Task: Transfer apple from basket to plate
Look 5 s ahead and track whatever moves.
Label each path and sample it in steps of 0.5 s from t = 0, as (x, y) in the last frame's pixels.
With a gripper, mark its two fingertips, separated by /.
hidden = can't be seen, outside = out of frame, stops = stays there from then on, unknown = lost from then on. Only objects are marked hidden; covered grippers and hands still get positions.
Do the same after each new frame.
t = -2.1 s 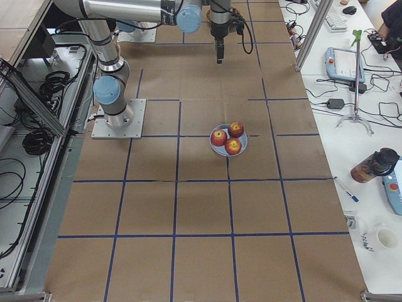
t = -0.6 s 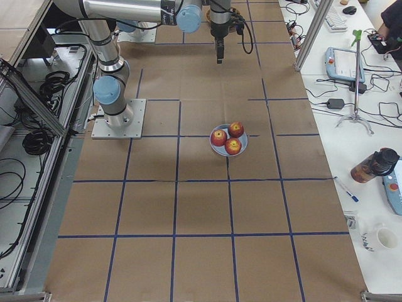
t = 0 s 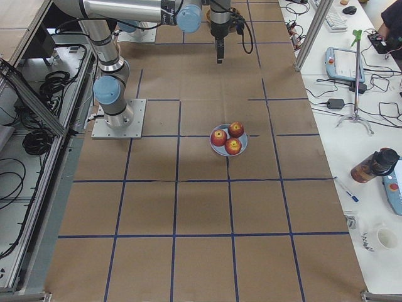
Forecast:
red-yellow apple: hidden hidden hidden hidden hidden hidden hidden (224, 38) (223, 46) (223, 55) (223, 64)
robot's left gripper: outside outside (222, 0)/(217, 7) (224, 9)/(219, 15) (225, 15)/(221, 21) (224, 18)/(222, 21) (227, 15)/(225, 19) (227, 31)/(226, 36) (225, 52)/(224, 58) (224, 61)/(224, 67) (224, 55)/(224, 65)

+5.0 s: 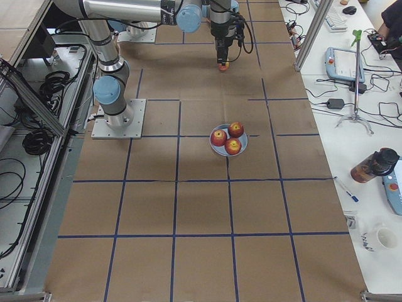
red-yellow apple: (223, 64) (223, 64) (223, 64) (223, 64) (223, 64) (223, 64) (225, 64) (229, 62) (231, 73) (231, 96) (230, 118)
robot's left gripper: (224, 56)/(224, 66) (222, 21)/(220, 30) outside outside outside outside outside outside stops
robot's right gripper: (218, 50)/(219, 63) (218, 50)/(219, 63) (219, 48)/(220, 60) (220, 45)/(220, 56) (218, 49)/(218, 59) (218, 58)/(218, 68) (223, 61)/(223, 69) (227, 60)/(227, 66) (231, 74)/(232, 81) (229, 109)/(232, 118) (227, 126)/(230, 135)

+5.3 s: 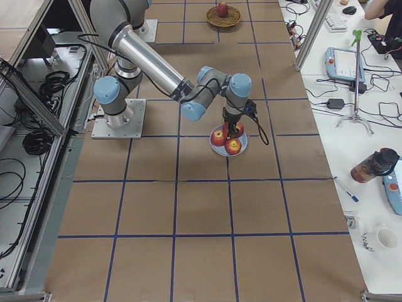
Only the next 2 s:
robot's right gripper: (226, 127)/(229, 136) (229, 122)/(234, 137) (232, 96)/(237, 112) (220, 58)/(221, 72) (214, 46)/(214, 59)

